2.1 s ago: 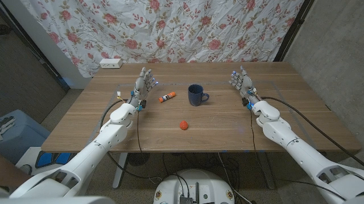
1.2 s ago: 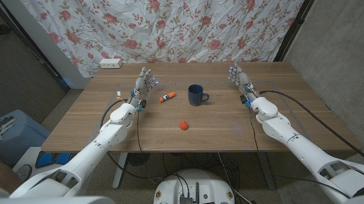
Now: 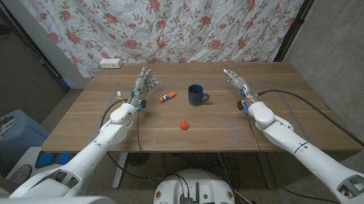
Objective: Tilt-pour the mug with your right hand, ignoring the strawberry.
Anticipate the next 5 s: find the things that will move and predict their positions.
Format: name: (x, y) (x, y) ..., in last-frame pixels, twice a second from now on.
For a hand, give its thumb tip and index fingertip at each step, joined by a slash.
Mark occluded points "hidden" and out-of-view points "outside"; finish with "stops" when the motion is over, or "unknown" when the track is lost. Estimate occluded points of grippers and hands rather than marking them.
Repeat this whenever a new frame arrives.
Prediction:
right robot hand: (224, 70)/(228, 70) (218, 74)/(226, 71) (213, 78)/(223, 72) (207, 84)/(220, 73) (204, 89)/(217, 76) (200, 94)/(213, 78) (197, 96)/(209, 80) (195, 98)/(207, 82) (194, 99)/(206, 82) stops

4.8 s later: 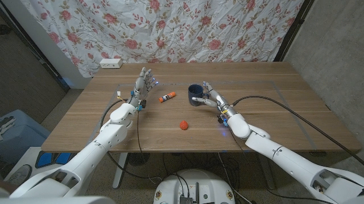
right robot hand: (192, 99)/(204, 82) (192, 99)/(203, 82) (191, 99)/(202, 82) (191, 98)/(202, 82) (190, 98)/(201, 82) (190, 97)/(199, 82) (189, 97)/(197, 83) (189, 96)/(195, 84) stops

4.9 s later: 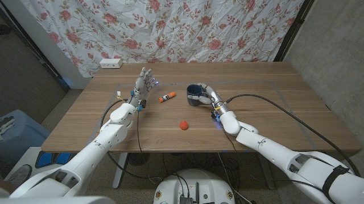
dark blue mug: (195, 95) (195, 95) (196, 95) (197, 94) (198, 93) (200, 90) (202, 87) (204, 85) (206, 84) (208, 83) (210, 83)
right robot hand: (188, 96)/(194, 84) (189, 97)/(195, 85) (189, 97)/(196, 84) (190, 96)/(197, 83) (191, 94)/(198, 81) (193, 91)/(200, 78) (195, 89)/(202, 76) (197, 88)/(203, 74) (199, 87)/(205, 73) (200, 87)/(206, 72) (202, 87)/(207, 71)

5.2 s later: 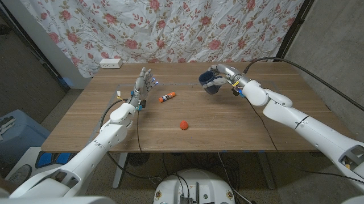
dark blue mug: (210, 83) (213, 83) (215, 83) (218, 83) (220, 84) (222, 84) (224, 86) stops
right robot hand: (203, 87)/(208, 71) (206, 88)/(209, 72) (209, 89)/(210, 72) (212, 90)/(212, 72) (215, 91)/(213, 73) (217, 92)/(214, 74) (219, 94)/(214, 75) (220, 96)/(215, 77) (221, 97)/(216, 78) (220, 97)/(215, 78) (219, 95)/(215, 76)

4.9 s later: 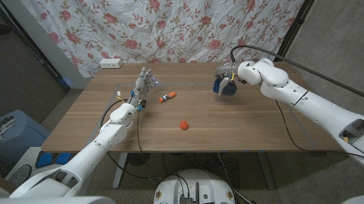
dark blue mug: (225, 87) (223, 85) (221, 84) (219, 84) (216, 85) (214, 86) (212, 87) (210, 89) (209, 91) stops
right robot hand: (219, 95)/(215, 76) (217, 92)/(216, 74) (215, 90)/(216, 72) (212, 89)/(215, 73) (209, 89)/(214, 73) (206, 88)/(213, 74) (205, 89)/(212, 75) (203, 90)/(210, 77) (202, 92)/(209, 79) (201, 93)/(209, 80) (201, 94)/(209, 82)

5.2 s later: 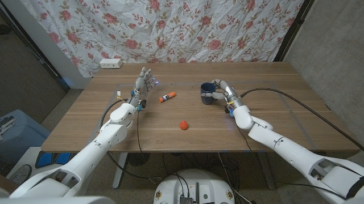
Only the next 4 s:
right robot hand: (201, 95)/(209, 82) (201, 95)/(210, 82) (201, 95)/(209, 82) (201, 95)/(207, 81) (202, 94)/(206, 80) (203, 93)/(207, 79) (204, 90)/(209, 77) (210, 83)/(215, 74) (218, 75)/(222, 72)

